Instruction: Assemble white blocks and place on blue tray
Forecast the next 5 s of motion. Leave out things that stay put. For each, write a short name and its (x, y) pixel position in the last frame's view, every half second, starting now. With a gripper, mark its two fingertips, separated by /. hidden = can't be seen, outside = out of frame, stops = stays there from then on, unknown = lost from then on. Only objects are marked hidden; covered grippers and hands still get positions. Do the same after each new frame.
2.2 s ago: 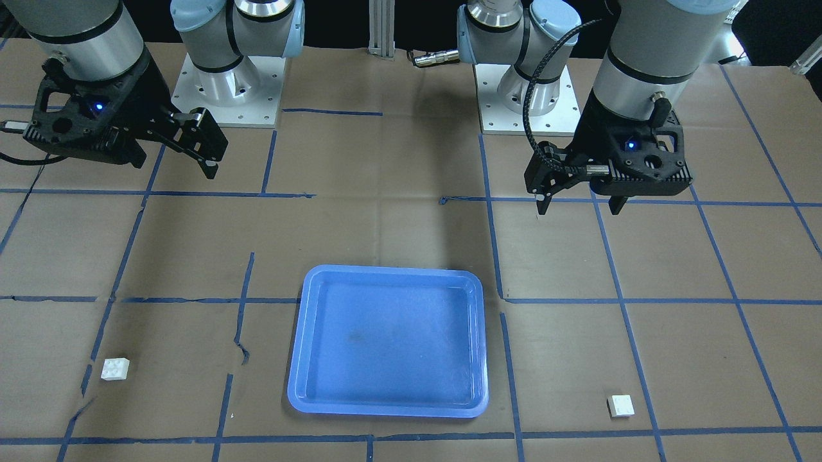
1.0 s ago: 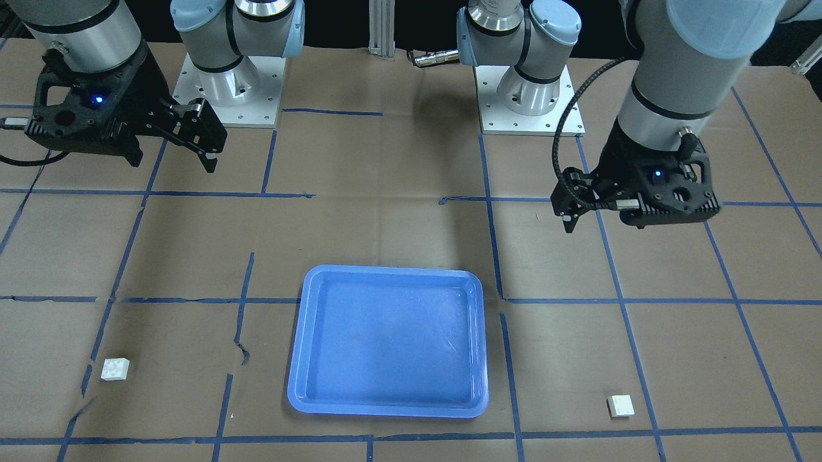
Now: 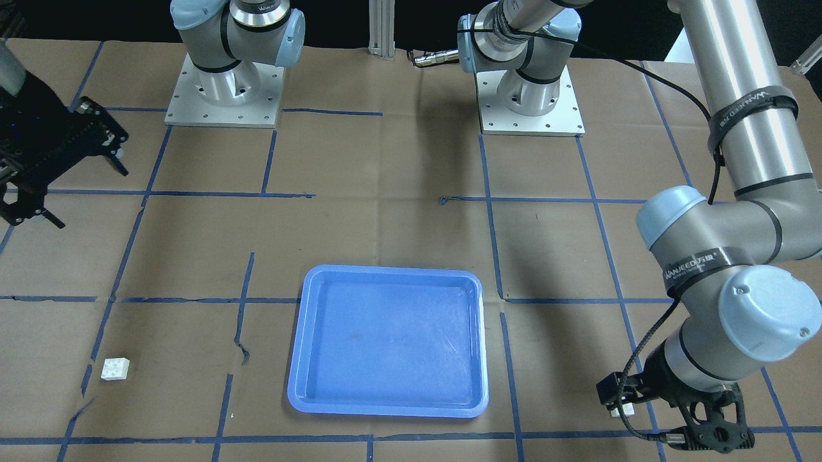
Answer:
small white block: (620, 406) hidden hidden hidden (622, 407) (574, 384) (525, 360) (476, 336) (448, 333) (421, 332) (408, 330)
robot's left gripper: (666, 400)/(608, 402) (665, 421)/(611, 420) (654, 413)/(604, 408) (643, 407)/(598, 402) (633, 409)/(608, 406) (633, 412)/(614, 407) (587, 395)/(569, 381) (487, 347)/(476, 329) (429, 329)/(423, 311) (416, 333)/(412, 315) (407, 343)/(403, 325)
robot's right gripper: (124, 176)/(65, 222) (30, 208)/outside (20, 269)/outside (68, 327)/(48, 383) (108, 348)/(92, 402) (111, 355)/(96, 407) (110, 353)/(95, 403) (114, 351)/(101, 397) (113, 363)/(107, 387) (105, 367)/(99, 387) (98, 354)/(90, 376)

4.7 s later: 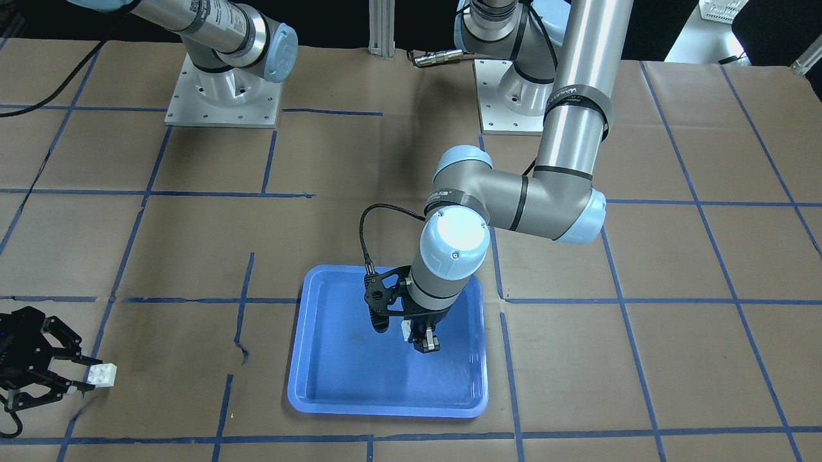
small white block: (101, 375) (121, 359) (140, 344) (161, 333) (187, 333) (243, 335) (316, 340) (346, 334) (374, 328) stops
robot's left gripper: (413, 338)/(409, 321) (403, 346)/(400, 329) (402, 340)/(398, 323) (404, 344)/(398, 316) (416, 351)/(404, 306) (478, 322)/(453, 278) (558, 275)/(505, 245) (600, 217)/(532, 203) (619, 190)/(550, 190) (601, 175)/(537, 177) (585, 176)/(523, 177)
robot's right gripper: (100, 366)/(93, 387) (104, 341)/(96, 364) (143, 326)/(137, 348) (155, 323)/(149, 345) (180, 322)/(175, 344) (235, 324)/(231, 346) (312, 330)/(308, 350) (356, 326)/(353, 344) (372, 318)/(370, 336) (378, 315)/(376, 332) (379, 317)/(377, 334)

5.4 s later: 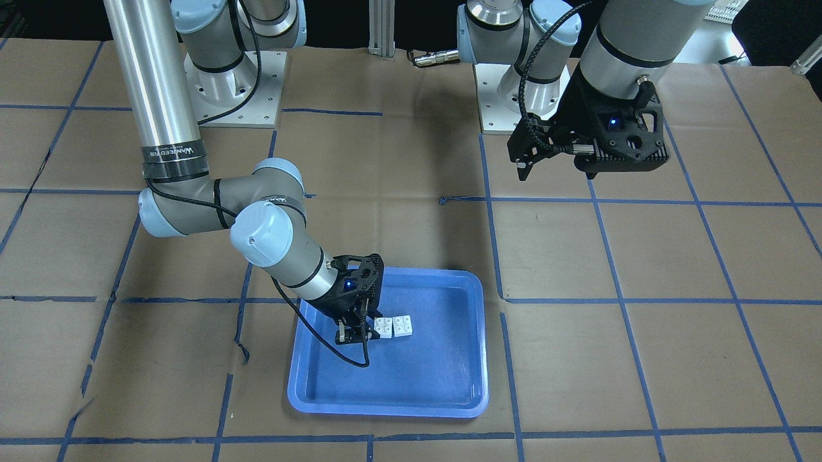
robot's right gripper: (379, 319)/(377, 336) (380, 319)/(377, 336) (380, 320)/(377, 337) (381, 321)/(378, 338) (382, 320)/(379, 337) (383, 319)/(380, 336) (382, 319)/(379, 336) (382, 319)/(379, 336) (382, 318)/(379, 337) (385, 309)/(379, 343) (387, 303)/(377, 347)

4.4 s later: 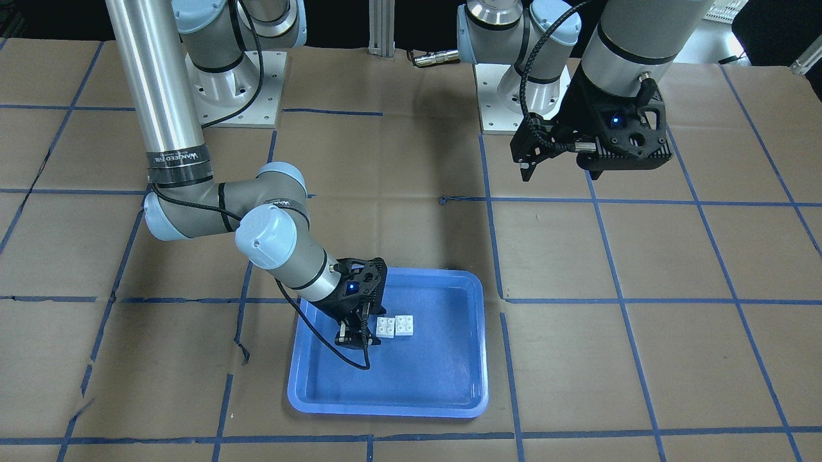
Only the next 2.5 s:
robot's right gripper: (383, 314)/(378, 341) (387, 302)/(378, 346) (378, 303)/(367, 348) (348, 296)/(331, 342) (293, 280)/(256, 324) (239, 228)/(177, 249)

